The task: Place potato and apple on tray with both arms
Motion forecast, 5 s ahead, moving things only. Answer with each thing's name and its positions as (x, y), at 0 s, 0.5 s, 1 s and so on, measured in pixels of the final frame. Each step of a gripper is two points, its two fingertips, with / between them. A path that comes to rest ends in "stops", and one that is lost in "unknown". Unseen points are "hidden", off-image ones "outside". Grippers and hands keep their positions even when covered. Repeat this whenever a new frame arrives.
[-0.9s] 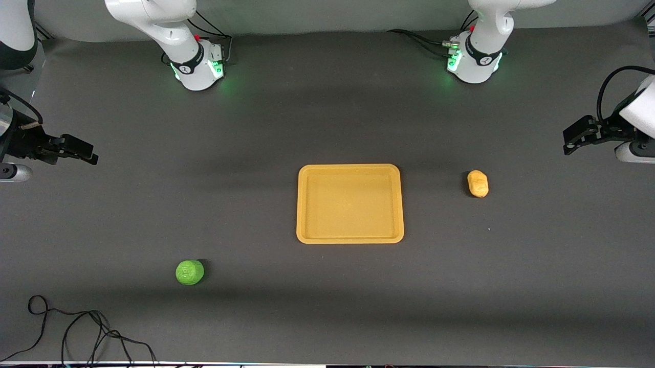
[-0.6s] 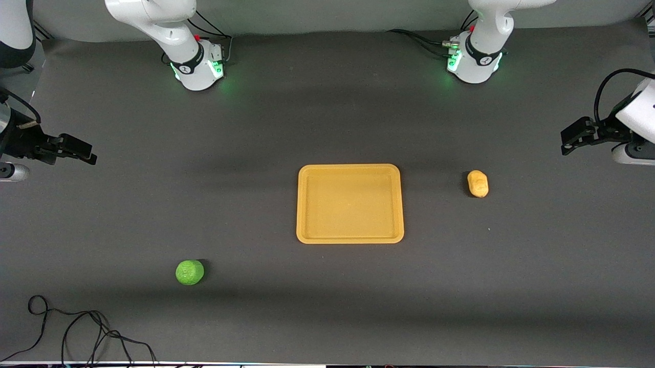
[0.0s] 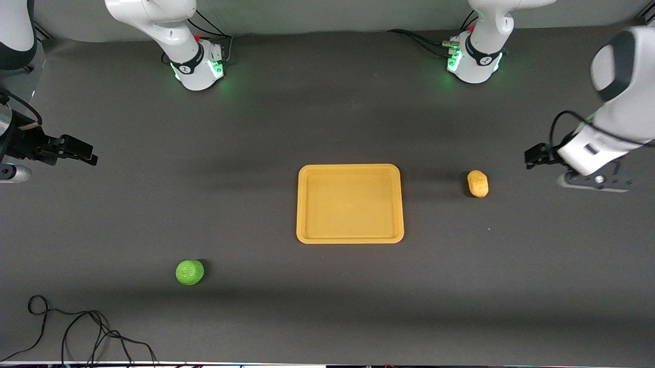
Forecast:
yellow potato: (478, 184) (478, 184) (478, 184) (478, 184) hidden hidden hidden (381, 198) stops
green apple: (189, 272) (189, 272) (189, 272) (189, 272) (189, 272) (189, 272) (189, 272) (189, 272) (167, 266) (144, 218) (252, 186)
robot's left gripper: (527, 167)/(565, 170) (486, 173)/(516, 177) (463, 180)/(490, 185) (464, 183)/(482, 186) (412, 187)/(431, 187) (375, 191)/(393, 189) (372, 198)/(394, 196) (375, 203)/(403, 201) (452, 185)/(488, 185) (525, 158)/(567, 162) (545, 150)/(589, 156)
robot's right gripper: (58, 162)/(95, 162) (60, 163)/(97, 163) (68, 167)/(105, 166) (95, 213)/(133, 211) (106, 243)/(143, 241) (148, 275)/(179, 274) (170, 275)/(198, 274) (179, 274)/(203, 273) (166, 271)/(188, 270) (125, 218)/(152, 215) (242, 184)/(267, 185)

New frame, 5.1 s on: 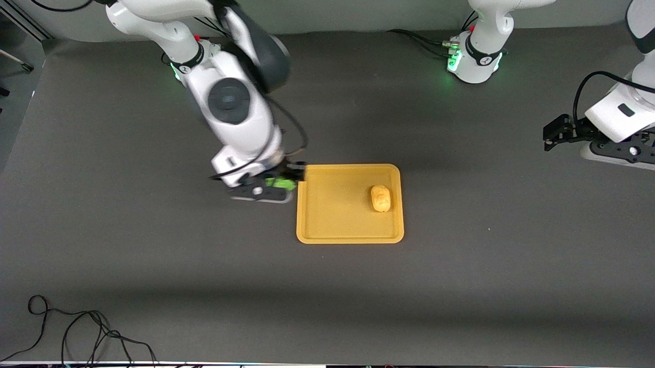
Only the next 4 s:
green apple: (283, 179) (346, 183) (347, 198) (345, 202) (341, 206) stops
robot's left gripper: (548, 147)/(593, 154) (561, 148)/(605, 155) (561, 148)/(605, 155) (559, 150)/(602, 157) (558, 148)/(600, 155) (555, 149)/(597, 156) (554, 152)/(596, 158) (565, 149)/(609, 155) (567, 148)/(612, 155)
robot's right gripper: (271, 179)/(296, 182) (330, 188)/(352, 192) (335, 204)/(355, 207) (333, 206)/(353, 209) (327, 207)/(354, 212) (302, 173)/(335, 181) (200, 168)/(238, 175) (83, 169)/(121, 172) (56, 166)/(94, 167)

